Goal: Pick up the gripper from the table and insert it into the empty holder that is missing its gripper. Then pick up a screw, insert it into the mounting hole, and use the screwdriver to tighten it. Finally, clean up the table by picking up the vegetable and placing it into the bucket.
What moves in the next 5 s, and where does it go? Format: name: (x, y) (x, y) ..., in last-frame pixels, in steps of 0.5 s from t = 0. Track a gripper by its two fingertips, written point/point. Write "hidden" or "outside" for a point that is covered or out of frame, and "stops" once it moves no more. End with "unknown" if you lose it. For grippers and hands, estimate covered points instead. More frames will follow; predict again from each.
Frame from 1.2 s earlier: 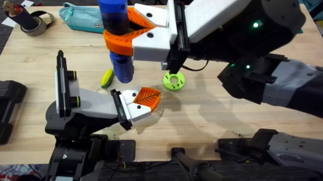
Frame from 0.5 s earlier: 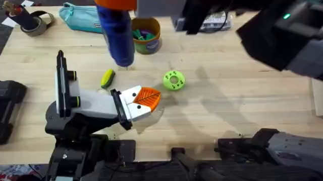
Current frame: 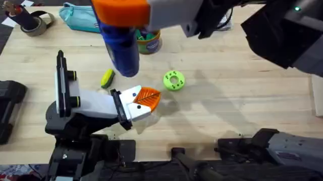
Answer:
blue electric screwdriver: (116, 21) (116, 33) (115, 40) (114, 43) (113, 47) (114, 53) (115, 56) stops
right gripper: (92, 3)/(97, 0) (94, 25)/(97, 6) (99, 42)/(99, 11) (98, 45)/(98, 14) (98, 52)/(97, 21) (103, 60)/(101, 28) (104, 63)/(102, 32) stops

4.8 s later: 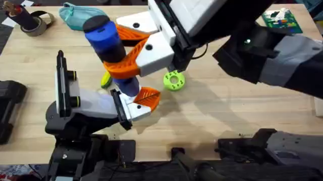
blue electric screwdriver: (115, 58) (114, 55) (143, 21) (208, 15) (235, 32) (225, 53) stops
left gripper: (160, 92)/(160, 94) (160, 92)/(161, 94) (160, 92)/(161, 94) (160, 92)/(161, 94) (160, 92)/(161, 94) (157, 89)/(159, 91) (139, 73)/(151, 76) (121, 57)/(142, 61) (103, 41)/(134, 46) (99, 38)/(132, 43) (101, 41)/(132, 45)
right gripper: (103, 64)/(100, 34) (102, 62)/(99, 32) (88, 21)/(92, 0) outside (221, 26)/(233, 20) (211, 53)/(222, 45) (219, 54)/(232, 43) (227, 55)/(242, 42) (235, 56)/(252, 40) (236, 56)/(254, 39) (234, 56)/(254, 42)

